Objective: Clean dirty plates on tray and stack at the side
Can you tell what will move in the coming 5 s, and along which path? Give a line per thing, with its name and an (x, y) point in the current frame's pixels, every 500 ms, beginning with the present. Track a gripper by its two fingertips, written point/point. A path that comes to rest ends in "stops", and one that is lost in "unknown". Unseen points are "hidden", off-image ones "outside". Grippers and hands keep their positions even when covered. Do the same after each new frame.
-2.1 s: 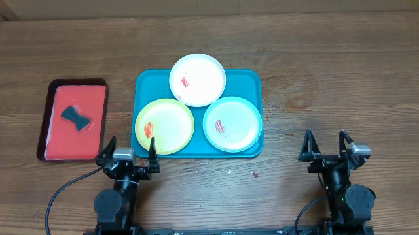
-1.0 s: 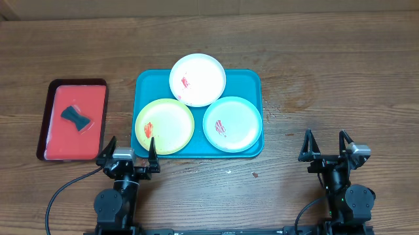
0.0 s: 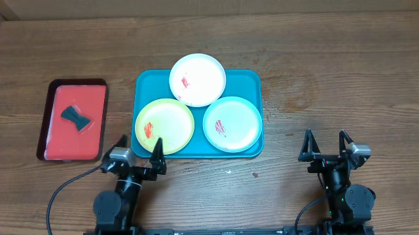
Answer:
robot's left gripper: (126, 136)/(158, 138) (123, 125)/(155, 138) (92, 108)/(134, 103) (62, 92)/(100, 76) (44, 110)/(73, 87) (59, 121)/(84, 102) (61, 127)/(81, 107) (76, 117)/(79, 114) (74, 138)/(95, 117) (87, 129)/(88, 128) (69, 126)/(89, 106)

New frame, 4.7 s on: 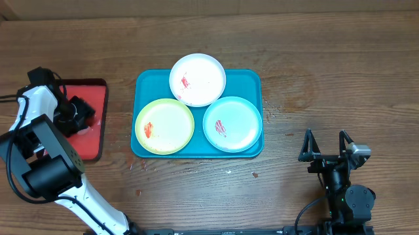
green and pink sponge: (79, 120) (77, 121) hidden hidden (77, 122) (75, 117) (69, 108) (63, 98) (60, 94) (61, 98) (62, 102)
robot's left gripper: (77, 132)/(93, 116) (73, 119)/(78, 114) (68, 135)/(91, 115) (86, 130)/(86, 129) (70, 123)/(87, 107) (69, 131)/(91, 112) (84, 129)/(84, 128) (73, 117)/(73, 117) (74, 108)/(75, 108) (60, 95)/(60, 95) (71, 115)/(71, 115)

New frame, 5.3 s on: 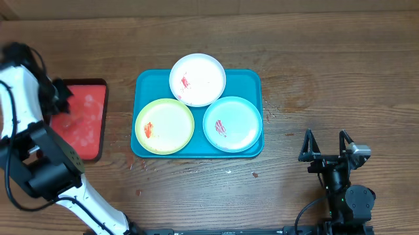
green and pink sponge: (63, 104) (75, 96) (113, 89) (169, 120) (164, 127) stops
robot's left gripper: (66, 110)/(67, 110) (59, 93)/(60, 93) (127, 100)/(127, 100) (168, 126)/(168, 126) (151, 133)/(179, 124) (95, 97)/(128, 82) (83, 107)/(114, 89) (86, 107)/(117, 88) stops
robot's right gripper: (308, 130)/(340, 131) (308, 130)/(340, 131) (308, 130)/(340, 131) (308, 130)/(340, 131) (308, 130)/(340, 131) (308, 130)/(340, 131) (308, 137)/(330, 122) (306, 116)/(334, 111) (235, 90)/(251, 91) (185, 117)/(201, 117) (187, 120)/(200, 120)

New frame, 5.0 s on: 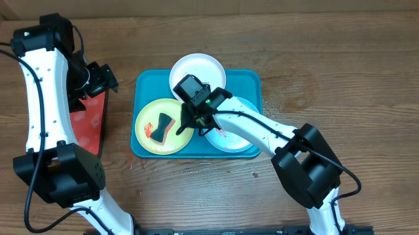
green and pink sponge: (163, 129) (163, 129) (162, 129) (162, 129) (162, 129) (161, 127) (158, 125) (145, 127) (159, 125) (148, 133) (159, 121)
robot's left gripper: (88, 109)/(117, 92) (89, 108)/(115, 92) (112, 113)/(127, 105) (151, 125)/(167, 122) (153, 125)/(164, 124) (160, 128)/(161, 127) (162, 123)/(162, 123) (139, 130)/(139, 130) (163, 123)/(163, 123) (147, 137)/(147, 137) (156, 117)/(156, 117)
robot's right gripper: (187, 120)/(200, 120) (187, 126)/(200, 128) (190, 130)/(194, 131) stops

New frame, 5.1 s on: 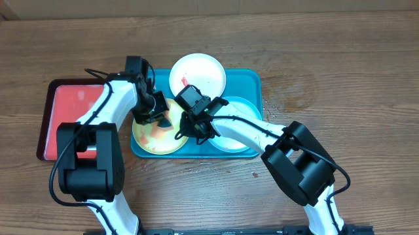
green and pink sponge: (162, 117) (150, 126) (102, 112) (69, 100) (67, 109) (67, 109) (69, 109) (71, 108) (82, 100) (94, 91) (105, 87)
yellow plate: (162, 127) (162, 126) (165, 109) (164, 91) (156, 87) (151, 90) (236, 61) (297, 78) (296, 84) (295, 90) (295, 90)
robot's left gripper: (163, 117)/(163, 117) (148, 132)/(148, 132) (109, 86)/(109, 86) (58, 103)/(58, 102) (65, 106)/(65, 106) (65, 106)/(65, 106) (66, 106)/(66, 106) (68, 105)/(68, 105) (68, 104)/(68, 103) (93, 91)/(93, 91) (104, 87)/(104, 87)
robot's right gripper: (190, 131)/(192, 131) (191, 131)/(192, 131) (189, 112)/(189, 112) (199, 79)/(199, 79) (174, 78)/(174, 78) (173, 87)/(173, 87) (270, 62)/(270, 62) (322, 91)/(322, 91) (309, 74)/(327, 85) (223, 53)/(244, 48) (223, 73)/(234, 71)

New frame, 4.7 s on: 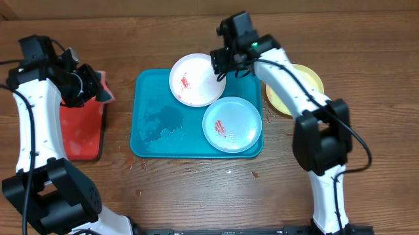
green and pink sponge: (104, 87) (106, 86) (106, 86) (106, 86) (106, 86) (130, 84) (156, 99) (160, 114) (151, 104) (163, 114) (141, 117)
white plate: (197, 80) (197, 80) (195, 81) (183, 87) (166, 100) (166, 104) (165, 107) (162, 112) stops
robot's left gripper: (101, 88)/(101, 88) (104, 87)/(104, 87) (104, 87)/(104, 87) (103, 87)/(104, 87) (104, 87)/(104, 87) (128, 84)/(128, 84) (171, 103)/(172, 103) (156, 115)/(156, 115) (150, 104)/(150, 103) (161, 114)/(161, 114) (137, 116)/(137, 116)
robot's right gripper: (215, 65)/(234, 60) (222, 72)/(233, 70) (213, 75)/(222, 73) (210, 81)/(211, 81) (191, 98)/(196, 96) (195, 100)/(195, 100) (193, 103)/(193, 103) (191, 106)/(191, 106) stops

